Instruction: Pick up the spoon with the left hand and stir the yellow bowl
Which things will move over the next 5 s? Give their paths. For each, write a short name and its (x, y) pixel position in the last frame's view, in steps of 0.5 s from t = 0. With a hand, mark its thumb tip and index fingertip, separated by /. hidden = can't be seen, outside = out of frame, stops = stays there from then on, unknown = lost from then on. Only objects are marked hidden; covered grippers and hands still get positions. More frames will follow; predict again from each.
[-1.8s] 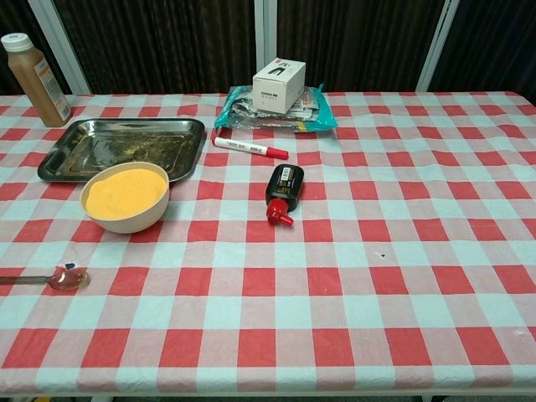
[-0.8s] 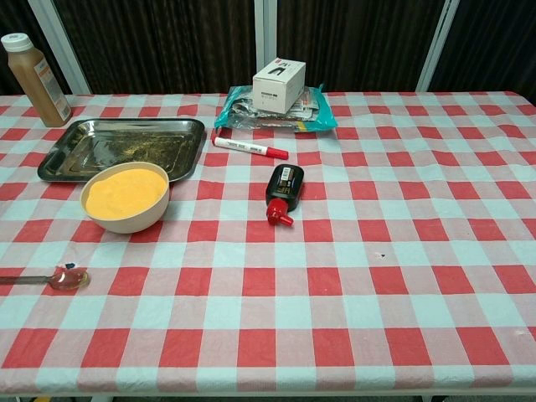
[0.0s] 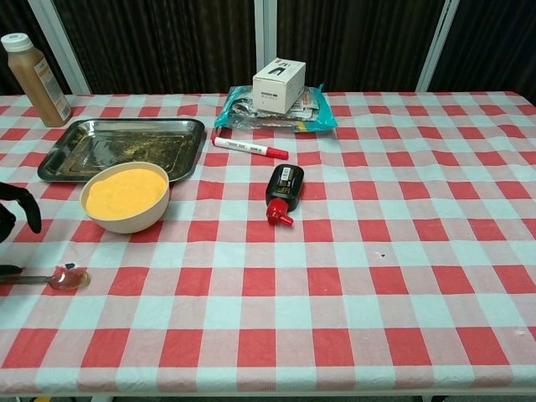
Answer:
clear plastic spoon: (45, 279) (45, 279) (45, 279) (44, 279) (21, 211) (77, 172) (93, 181) (99, 185) (99, 185) (99, 185) (95, 178)
left robot hand: (21, 270)/(37, 231) (32, 281)/(44, 257) (33, 282)/(42, 266) (33, 281)/(39, 271) (7, 214)/(12, 204) (69, 173)/(73, 164) (80, 178)/(90, 167) (82, 181)/(91, 170) (80, 184)/(85, 174) (80, 186)/(83, 177) (75, 179)/(78, 170)

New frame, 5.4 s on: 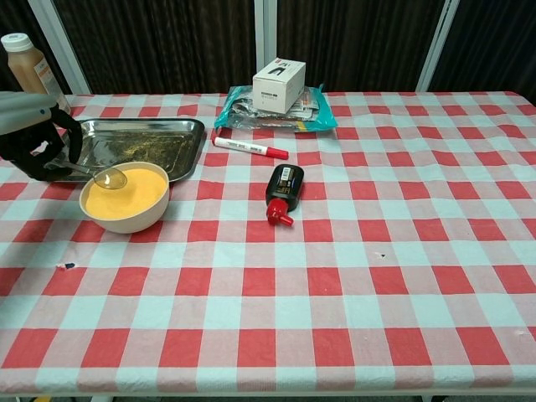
clear plastic spoon: (90, 172) (89, 160) (99, 167) (107, 183) (96, 171) (95, 171) (102, 182) (101, 179) (95, 168) (93, 159) (97, 159)
left robot hand: (70, 171)/(73, 162) (68, 149)/(73, 141) (80, 156)/(86, 148) (91, 176)/(96, 168) (76, 161)/(80, 152) (74, 161)/(79, 152) (83, 176)/(88, 167) (82, 175)/(86, 166) (74, 163)/(78, 155) (73, 146)/(78, 138) (78, 141)/(84, 134)

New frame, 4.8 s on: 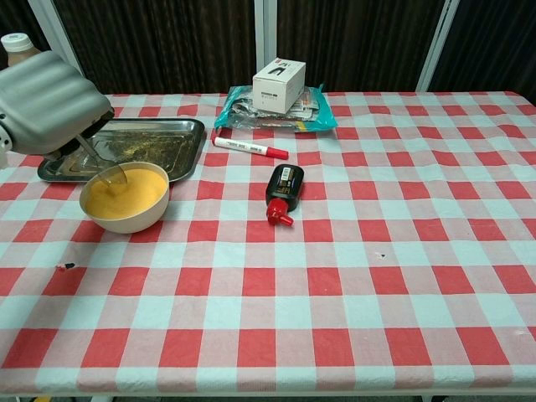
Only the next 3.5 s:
clear plastic spoon: (99, 161) (95, 156) (90, 154) (83, 156) (88, 136) (107, 144) (116, 162) (116, 162)
left robot hand: (80, 143)/(85, 136) (75, 138)/(82, 131) (68, 138)/(75, 130) (63, 141)/(70, 131) (67, 125)/(71, 116) (84, 133)/(89, 118) (63, 132)/(72, 95) (22, 121)/(33, 65)

